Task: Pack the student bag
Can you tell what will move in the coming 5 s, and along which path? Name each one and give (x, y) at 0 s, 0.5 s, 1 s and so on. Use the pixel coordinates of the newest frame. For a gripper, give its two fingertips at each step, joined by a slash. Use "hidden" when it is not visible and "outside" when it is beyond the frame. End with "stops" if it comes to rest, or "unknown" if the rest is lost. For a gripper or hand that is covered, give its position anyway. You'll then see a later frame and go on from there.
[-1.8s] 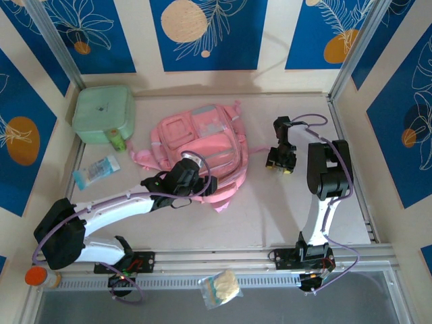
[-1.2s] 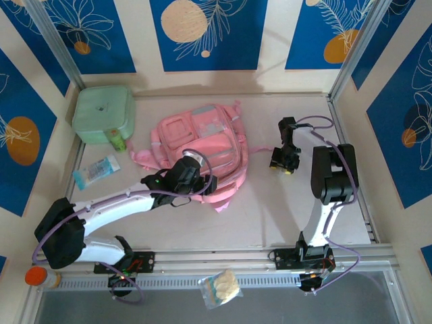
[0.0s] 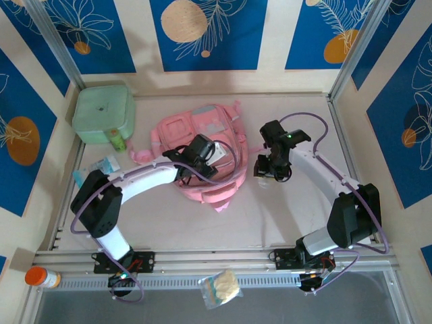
pink backpack: (202, 151) (202, 151) (202, 151) (202, 151) (205, 153) (207, 154) (207, 154) (207, 153) (207, 153) (209, 153) (210, 152)
small clear bottle: (264, 178) (263, 178) (262, 178) (260, 180) (242, 170) (232, 164) (221, 163) hidden hidden hidden hidden
robot's left gripper: (201, 156)/(211, 169) (203, 157)/(211, 167) (203, 157)/(210, 166) (207, 160)/(207, 160) (218, 152)/(219, 152) (217, 150)/(218, 150) (220, 151)/(221, 151) (219, 149)/(219, 149) (220, 148)/(220, 148) (228, 150)/(235, 150) (194, 159)/(204, 155)
robot's right gripper: (260, 176)/(271, 177) (258, 177)/(269, 178) (258, 177)/(269, 178) (255, 179)/(265, 180) (234, 168)/(245, 170) (225, 160)/(239, 164) (224, 165)/(227, 166) (215, 164)/(216, 164) (224, 162)/(226, 163) (246, 158)/(248, 159) (229, 183)/(238, 184)

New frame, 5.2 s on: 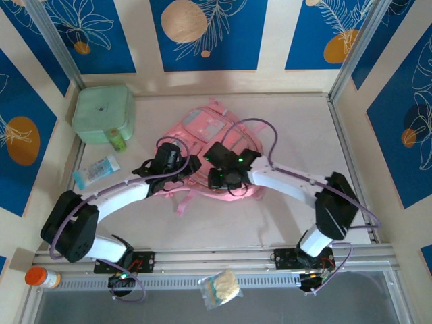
robot's left gripper: (191, 168)/(199, 163) (192, 168)/(199, 163) (193, 169)/(200, 164) (200, 169)/(202, 167) (198, 164)/(198, 164) (180, 149)/(184, 145) (188, 174)/(194, 167) (194, 173)/(195, 171) (182, 167)/(183, 167) (177, 163)/(177, 163) (174, 163)/(178, 161)
robot's right gripper: (215, 183)/(225, 183) (214, 184)/(224, 185) (217, 185)/(218, 185) (222, 182)/(222, 182) (241, 169)/(241, 169) (210, 180)/(210, 180) (212, 182)/(212, 182) (213, 182)/(213, 182) (226, 185)/(226, 185) (237, 175)/(237, 175) (236, 169)/(240, 168)

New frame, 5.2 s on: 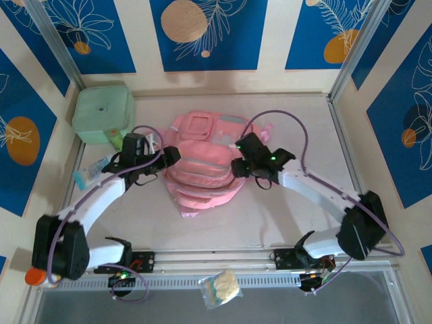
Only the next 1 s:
robot's left gripper: (166, 161)/(178, 155) (112, 161)/(137, 156) (130, 159)/(153, 161)
robot's right gripper: (239, 167)/(251, 164) (299, 156)/(322, 166) (275, 154)/(296, 155)

